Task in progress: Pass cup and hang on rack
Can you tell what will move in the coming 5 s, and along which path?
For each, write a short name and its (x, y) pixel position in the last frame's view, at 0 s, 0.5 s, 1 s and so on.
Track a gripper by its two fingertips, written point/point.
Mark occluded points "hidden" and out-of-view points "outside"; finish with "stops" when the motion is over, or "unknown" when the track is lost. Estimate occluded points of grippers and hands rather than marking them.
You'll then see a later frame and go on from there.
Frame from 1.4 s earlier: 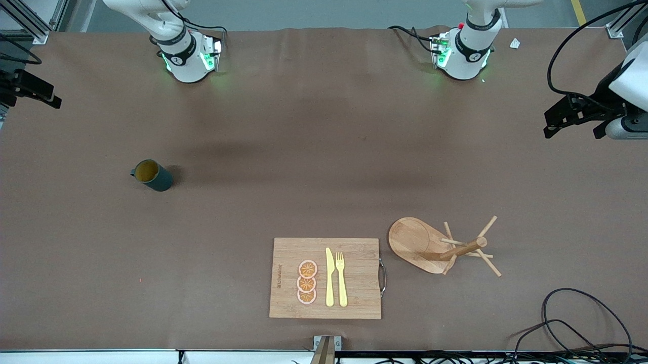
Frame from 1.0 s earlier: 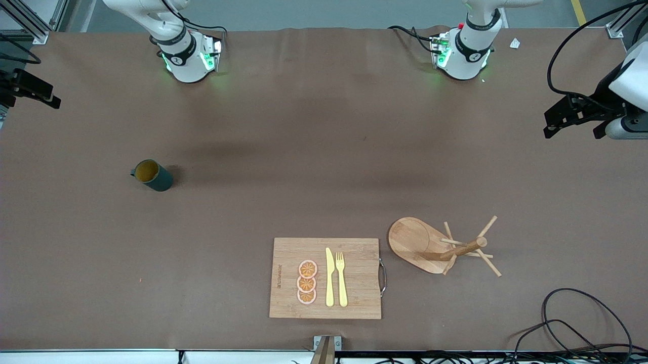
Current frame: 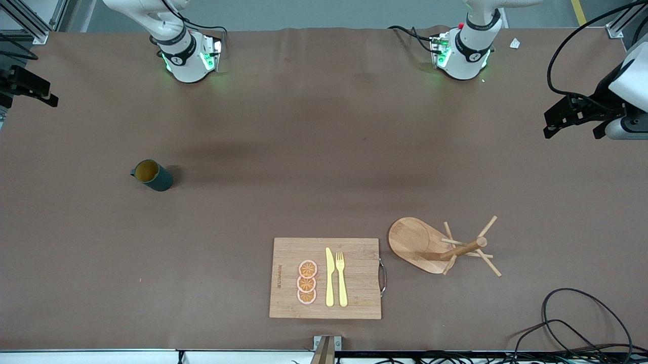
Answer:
dark teal mug: (153, 175) (153, 175) (153, 175) (153, 175) (153, 175) (153, 175) (153, 175) (153, 175) (156, 173) (175, 167) (237, 163)
robot's right gripper: (13, 104)/(55, 103) (12, 104)/(55, 103) (12, 104)/(55, 103) (26, 114)/(67, 113) (71, 161)/(105, 154) (103, 176)/(129, 163) (116, 181)/(140, 166) (128, 185)/(145, 170) (141, 179)/(143, 178) (155, 175)/(157, 174) (225, 165)/(227, 164)

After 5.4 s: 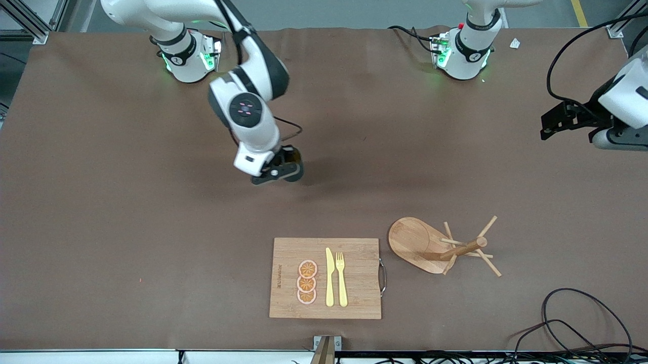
dark teal mug: (290, 166) (320, 172) (336, 176) stops
robot's left gripper: (543, 137)/(587, 140) (535, 139)/(577, 140) (504, 139)/(541, 130) (484, 138)/(520, 126) (444, 133)/(475, 112) (402, 133)/(427, 106) (343, 151)/(362, 127) (318, 164)/(334, 143) (313, 176)/(328, 157) (317, 177)/(330, 160) (323, 174)/(327, 168)
robot's right gripper: (278, 167)/(279, 167) (317, 178)/(319, 177) (324, 177)/(329, 176) (320, 175)/(345, 170) (260, 179)/(292, 174) (142, 184)/(177, 184) (88, 167)/(125, 169) (52, 162)/(90, 163) (28, 153)/(66, 157) (37, 154)/(74, 156) (36, 146)/(74, 147)

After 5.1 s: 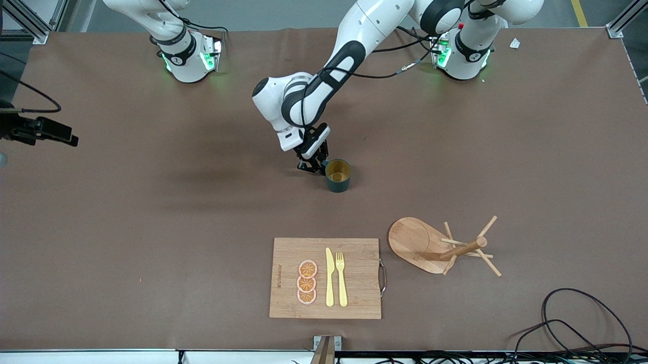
dark teal mug: (337, 176) (338, 180) (337, 189) (346, 199) (385, 216) (416, 227) (430, 228) (449, 231) (443, 236) (441, 238) (441, 243)
robot's left gripper: (323, 173)/(327, 169) (321, 177)/(324, 172) (313, 176)/(316, 171) (320, 187)/(323, 180) (366, 213)/(368, 206) (413, 215)/(415, 208) (428, 213)/(429, 207) (447, 217)/(448, 212) (450, 226)/(451, 207) (479, 218)/(484, 194) (515, 183)/(540, 170)
robot's right gripper: (36, 140)/(75, 142) (23, 116)/(64, 117) (16, 110)/(58, 111) (17, 103)/(58, 106) stops

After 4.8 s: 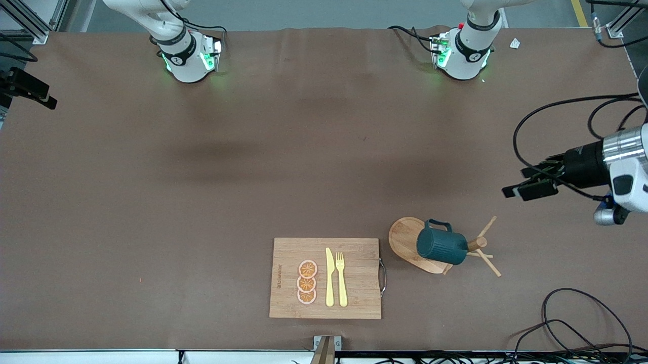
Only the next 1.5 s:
robot's left gripper: (503, 194)/(520, 175) (538, 168)/(575, 160) (553, 160)/(596, 157) (549, 159)/(592, 156)

